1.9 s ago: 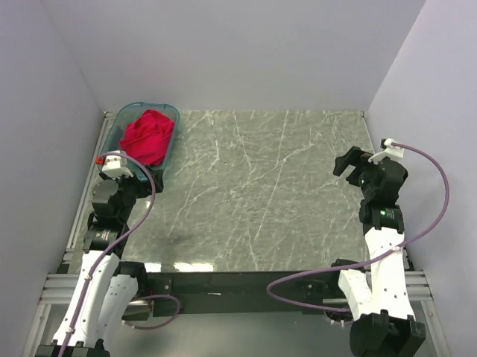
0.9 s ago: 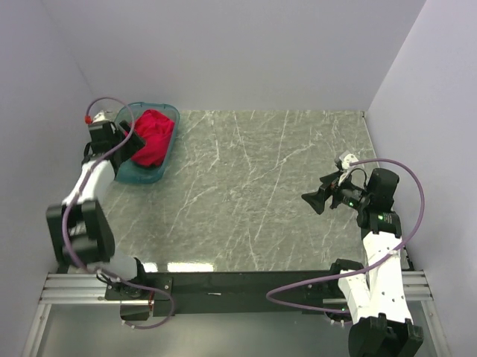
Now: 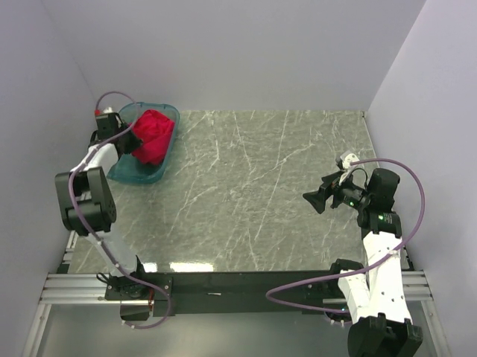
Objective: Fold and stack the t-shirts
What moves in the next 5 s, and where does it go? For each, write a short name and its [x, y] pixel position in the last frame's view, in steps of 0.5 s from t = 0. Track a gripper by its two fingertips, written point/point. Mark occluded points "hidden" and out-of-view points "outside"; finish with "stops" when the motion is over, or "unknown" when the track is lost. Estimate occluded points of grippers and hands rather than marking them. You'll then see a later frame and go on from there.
red t-shirt: [150, 137] [177, 136] [205, 136] [229, 142] [240, 180] stops
robot's left gripper: [143, 142]/[143, 142] [137, 54]/[137, 54] [169, 15]/[169, 15] [238, 90]/[238, 90] [217, 140]/[236, 144] [165, 163]/[192, 168] [158, 169]/[186, 174] stops
robot's right gripper: [304, 193]/[321, 179] [304, 193]/[321, 179] [305, 193]/[322, 178] [306, 192]/[323, 178] [306, 192]/[324, 178] [298, 200]/[311, 183] [294, 205]/[305, 187] [282, 214]/[290, 196] [260, 202]/[268, 187] [247, 190]/[259, 184] [244, 182]/[256, 178]

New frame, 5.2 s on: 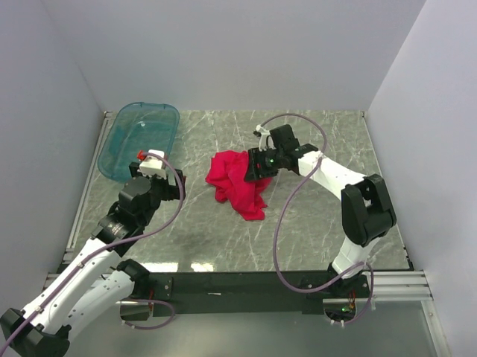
red t-shirt: [241, 181] [242, 181] [266, 176] [290, 172] [306, 169] [305, 169] [302, 163] stops
robot's left gripper: [157, 172]/[184, 176] [158, 172]/[185, 177] [158, 172]/[185, 177] [188, 176]/[210, 182] [206, 194]/[223, 197] [195, 203]/[211, 204] [194, 206]/[210, 206] [211, 208]/[226, 206] [216, 201]/[231, 200] [206, 210]/[220, 208] [204, 211]/[218, 209]
robot's right gripper: [244, 180]/[253, 178] [260, 167]/[260, 167] [343, 144]/[343, 144] [328, 162]/[343, 157] [272, 167]/[283, 158] [274, 156]/[274, 156] [258, 91]/[277, 88] [270, 171]/[279, 159] [273, 194]/[279, 183] [278, 187]/[280, 184] [280, 186]/[280, 186]

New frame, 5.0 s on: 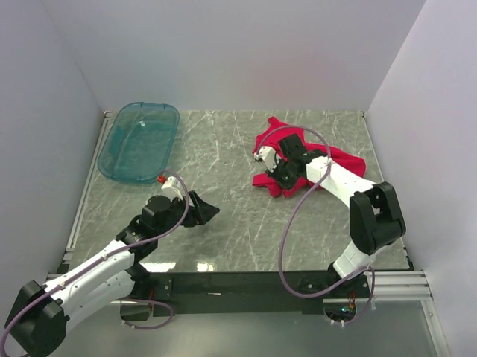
red t-shirt: [300, 160] [283, 183] [273, 196] [273, 196] [262, 197] [240, 199] [240, 199] [240, 199] [240, 199] [264, 185] [283, 175]
robot's left gripper: [204, 211]/[218, 209] [203, 210]/[218, 209] [209, 208]/[226, 206] [224, 183]/[239, 182] [216, 195]/[216, 195] [177, 206]/[196, 200] [176, 204]/[195, 199] [176, 204]/[195, 199] [177, 204]/[196, 199] [178, 203]/[196, 198] [184, 204]/[202, 200]
robot's right gripper: [280, 187]/[280, 187] [262, 246]/[260, 241] [281, 197]/[284, 192] [294, 189]/[298, 186] [296, 187]/[300, 184] [301, 185]/[306, 182] [300, 191]/[304, 189] [304, 192]/[309, 189] [303, 190]/[303, 190] [329, 116]/[336, 115] [320, 170]/[332, 166]

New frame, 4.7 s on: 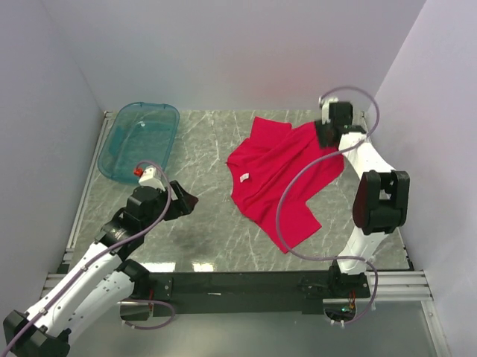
red t-shirt: [283, 175] [283, 175] [283, 175] [283, 175] [283, 175] [286, 179] [292, 190] [292, 190] [292, 190] [282, 190] [267, 190]
robot's left gripper: [178, 203]/[197, 199] [188, 207]/[204, 203] [190, 211]/[206, 206] [191, 210]/[208, 206] [195, 206]/[210, 202] [194, 206]/[210, 202] [199, 206]/[215, 202] [233, 155]/[248, 153] [239, 154]/[250, 154] [218, 167]/[218, 167] [203, 160]/[203, 160]
robot's right gripper: [324, 144]/[337, 140] [327, 175]/[338, 172] [329, 177]/[330, 177] [339, 210]/[339, 210] [326, 182]/[338, 182] [334, 178]/[334, 178] [350, 217]/[359, 215] [332, 205]/[342, 204] [332, 201]/[341, 201] [335, 196]/[344, 196] [329, 185]/[338, 186]

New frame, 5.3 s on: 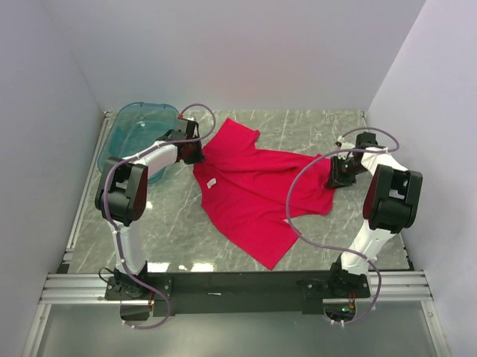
red t-shirt: [259, 190] [260, 192] [261, 194] [264, 202] [265, 201] [265, 198] [265, 191] [266, 191] [270, 188] [276, 182] [277, 193]
robot's left gripper: [203, 161]/[203, 161] [202, 161]/[202, 161] [202, 162]/[202, 162] [200, 162]/[200, 162] [202, 162]/[202, 162] [203, 162]/[203, 162] [202, 162]/[202, 162] [201, 159]/[201, 159] [201, 153]/[201, 153] [204, 145]/[204, 145] [198, 142]/[198, 142]
robot's right gripper: [327, 187]/[331, 187] [334, 192]/[341, 192] [334, 199]/[334, 199] [340, 215]/[353, 213] [326, 193]/[337, 194] [335, 179]/[335, 179] [326, 132]/[326, 132] [341, 126]/[341, 126] [338, 131]/[338, 131] [336, 108]/[336, 108] [350, 132]/[350, 132]

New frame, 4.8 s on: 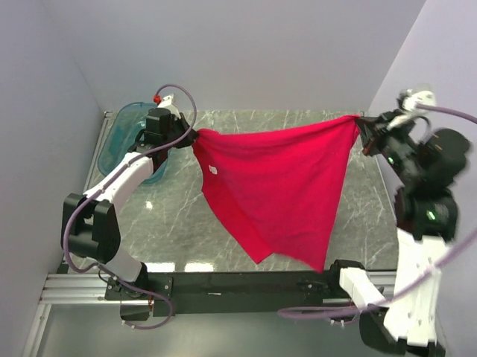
red t-shirt: [277, 187] [276, 204] [271, 217] [269, 219] [268, 219] [268, 219] [270, 221] [273, 224] [273, 224] [273, 224] [274, 216]
robot's left gripper: [198, 134]/[198, 134] [198, 158]/[198, 158] [196, 199]/[197, 199] [196, 161]/[212, 156] [221, 176]/[236, 175] [230, 175]/[230, 175] [236, 181]/[241, 183] [215, 196]/[232, 202] [220, 206]/[234, 208] [226, 214]/[231, 215] [225, 195]/[225, 195]
robot's right gripper: [357, 115]/[357, 115] [339, 163]/[339, 163] [329, 214]/[329, 214] [327, 220]/[327, 220] [326, 217]/[326, 217] [325, 217]/[325, 217] [326, 217]/[326, 217] [326, 214]/[326, 214] [326, 214]/[326, 214] [326, 214]/[326, 214] [331, 202]/[331, 202]

